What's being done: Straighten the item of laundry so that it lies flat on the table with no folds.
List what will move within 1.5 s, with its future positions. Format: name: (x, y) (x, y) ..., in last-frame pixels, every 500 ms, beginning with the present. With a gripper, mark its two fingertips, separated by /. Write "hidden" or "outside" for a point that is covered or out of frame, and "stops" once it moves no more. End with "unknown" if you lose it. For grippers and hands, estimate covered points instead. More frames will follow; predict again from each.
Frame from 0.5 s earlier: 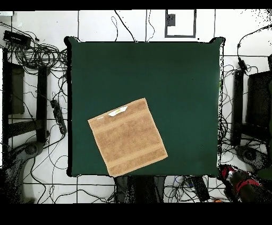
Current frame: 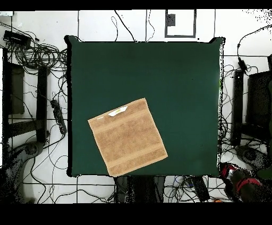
gripper: (227, 164)/(227, 164) (230, 165)/(230, 165) (231, 167)/(231, 167) (230, 169)/(230, 169)

